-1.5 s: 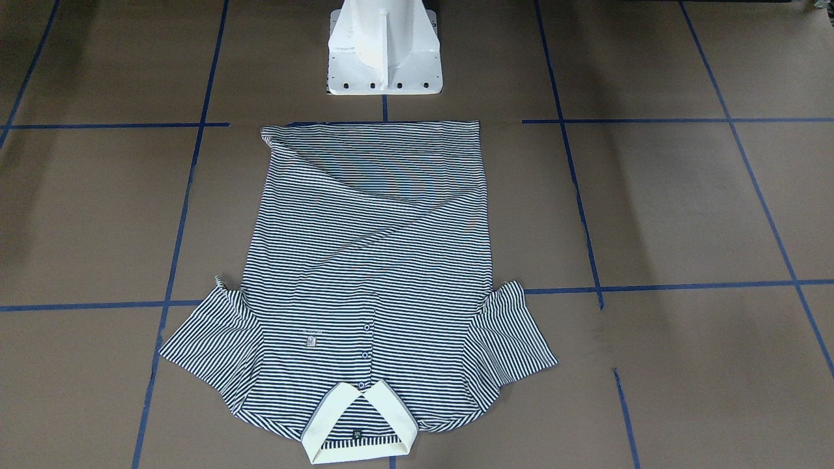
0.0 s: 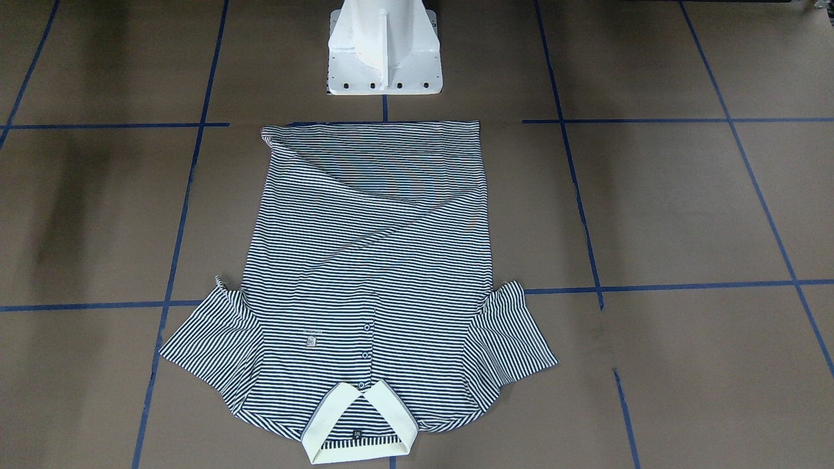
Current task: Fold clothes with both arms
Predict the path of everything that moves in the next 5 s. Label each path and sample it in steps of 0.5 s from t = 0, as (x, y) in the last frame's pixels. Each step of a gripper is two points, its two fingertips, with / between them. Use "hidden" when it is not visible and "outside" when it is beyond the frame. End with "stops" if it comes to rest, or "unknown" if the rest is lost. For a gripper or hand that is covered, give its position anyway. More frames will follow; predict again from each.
robot's left gripper: outside outside outside outside outside outside outside outside outside outside outside/(793, 265)
robot's right gripper: (0, 306)/outside (156, 349)/(101, 360) (187, 346)/(135, 356) (187, 345)/(143, 352) (184, 346)/(156, 350) (173, 347)/(170, 348) (185, 351)/(184, 351) (225, 334)/(224, 334) (291, 337)/(291, 337) (326, 354)/(312, 358) (333, 327)/(284, 335)

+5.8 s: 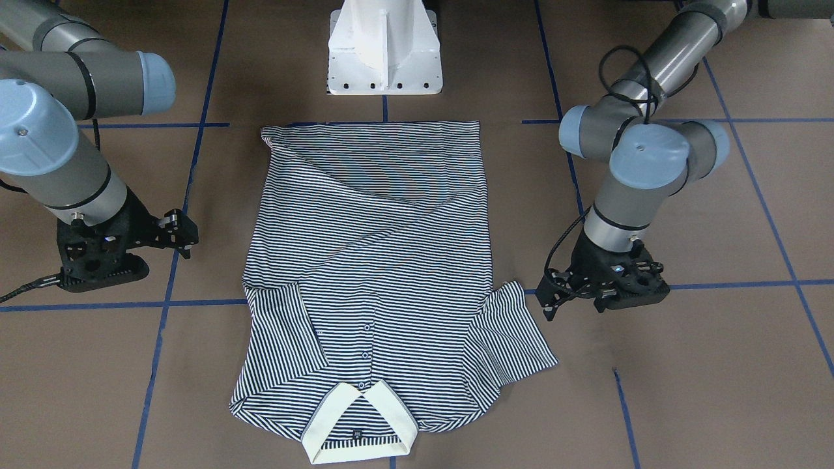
robot's left gripper: (598, 310)/(550, 317) (571, 342)/(525, 350) (569, 353)/(526, 361) (565, 356)/(526, 363) (556, 361)/(529, 366) (535, 364)/(535, 364) (499, 339)/(498, 339) (427, 338)/(427, 338) (423, 349)/(421, 350) (428, 339)/(395, 348) (459, 289)/(411, 294)
robot's right gripper: (188, 254)/(127, 267) (183, 235)/(124, 249) (184, 231)/(125, 245) (184, 231)/(126, 245) (184, 232)/(126, 245) (183, 233)/(125, 246) (183, 233)/(124, 246) (183, 233)/(125, 246) (183, 233)/(124, 247) (176, 230)/(118, 243) (183, 208)/(127, 213)

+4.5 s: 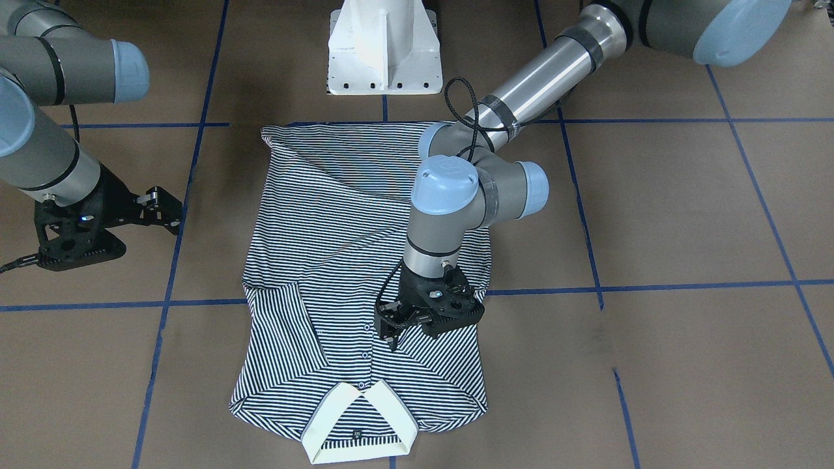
robot's left gripper: (428, 339)/(395, 348) (460, 288)/(411, 293) (510, 225)/(460, 224) (517, 209)/(467, 207) (518, 208)/(468, 207) (521, 208)/(473, 207) (523, 208)/(474, 207) (523, 207)/(474, 207) (522, 206)/(473, 205) (522, 206)/(473, 205) (512, 182)/(467, 184)
robot's right gripper: (176, 230)/(118, 243) (183, 207)/(127, 212) (227, 184)/(180, 187) (277, 149)/(235, 151) (294, 135)/(254, 137) (291, 137)/(253, 138) (290, 133)/(254, 134) (287, 131)/(253, 131) (279, 131)/(264, 131) (272, 130)/(271, 130) (278, 122)/(278, 122)

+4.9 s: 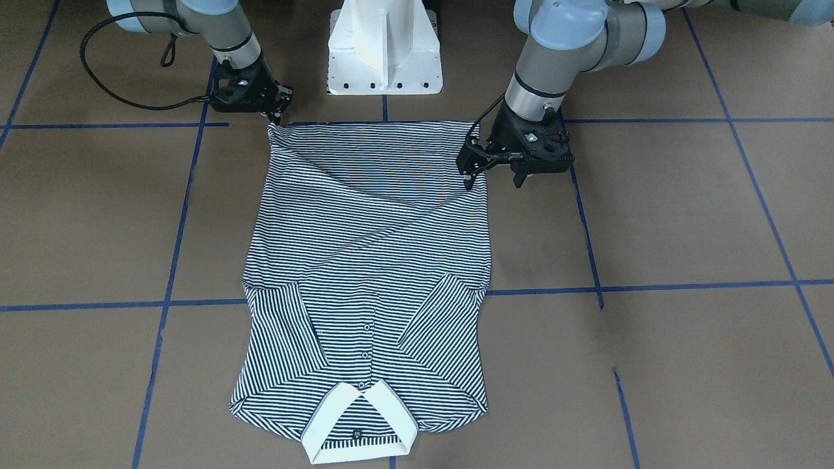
striped polo shirt: (369, 289) (369, 288) (369, 288) (369, 288) (369, 288) (369, 288) (369, 287) (369, 286) (369, 280) (375, 253) (382, 224)
robot's left gripper: (515, 189)/(469, 190) (494, 138)/(456, 147) (490, 127)/(456, 141) (488, 120)/(454, 135) (490, 119)/(457, 134) (488, 120)/(460, 134) (482, 124)/(466, 132) (472, 126)/(471, 126) (471, 112)/(471, 112) (472, 52)/(471, 53) (473, 13)/(472, 13)
robot's right gripper: (278, 124)/(277, 124) (283, 115)/(283, 115) (288, 113)/(287, 113) (290, 111)/(289, 111) (290, 111)/(290, 111) (290, 110)/(289, 110) (291, 110)/(290, 110) (290, 110)/(290, 110) (288, 100)/(287, 100) (275, 75)/(274, 76) (264, 47)/(263, 48)

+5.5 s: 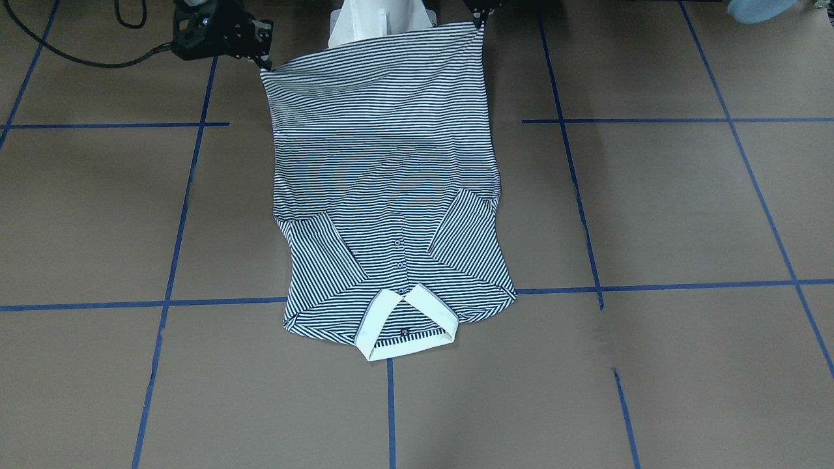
striped polo shirt: (390, 193) (393, 229) (397, 258) stops
robot's left gripper: (487, 52)/(487, 52) (500, 131)/(500, 131) (536, 226)/(535, 226) (548, 267)/(548, 267) (542, 269)/(541, 270) (540, 266)/(527, 270) (552, 257)/(510, 268) (538, 240)/(496, 251) (530, 233)/(488, 242) stops
robot's right gripper: (271, 104)/(270, 104) (264, 197)/(263, 197) (273, 253)/(272, 253) (272, 299)/(271, 299) (285, 310)/(284, 310) (293, 308)/(283, 308) (304, 299)/(260, 300) (290, 236)/(246, 239) (296, 211)/(255, 214) (295, 209)/(263, 211) (282, 211)/(280, 211)

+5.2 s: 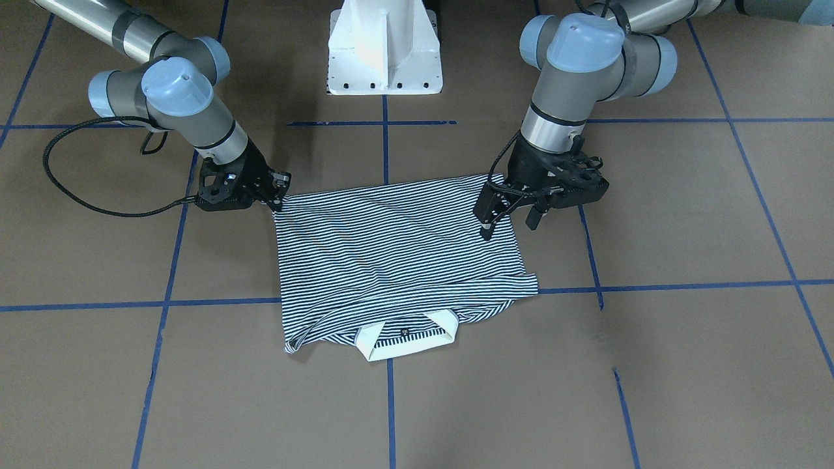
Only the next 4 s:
striped polo shirt: (400, 261) (370, 234) (340, 207) (313, 182) stops
robot's left gripper: (528, 229)/(485, 238) (527, 227)/(484, 235) (523, 223)/(480, 231) (503, 209)/(461, 216) (467, 155)/(430, 166) (445, 125)/(414, 140) (441, 130)/(412, 147) (435, 140)/(417, 151) (428, 152)/(428, 152)
robot's right gripper: (279, 209)/(279, 209) (253, 177)/(252, 177) (231, 118)/(230, 118) (239, 84)/(227, 85) (258, 80)/(221, 88) (254, 94)/(215, 104) (252, 98)/(213, 109) (248, 98)/(209, 108) (244, 98)/(206, 107)

